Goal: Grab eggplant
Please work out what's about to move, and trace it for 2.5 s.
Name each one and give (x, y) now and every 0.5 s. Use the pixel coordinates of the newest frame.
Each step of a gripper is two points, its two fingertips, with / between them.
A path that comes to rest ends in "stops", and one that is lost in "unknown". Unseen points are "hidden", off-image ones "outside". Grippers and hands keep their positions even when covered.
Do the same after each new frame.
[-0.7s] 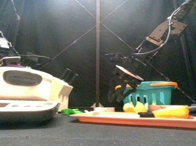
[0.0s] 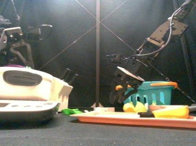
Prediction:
left gripper: (29, 74)/(34, 73) (39, 65)/(42, 64) (25, 67)/(35, 65) (12, 69)/(27, 67) (11, 64)/(27, 67) (11, 74)/(29, 72)

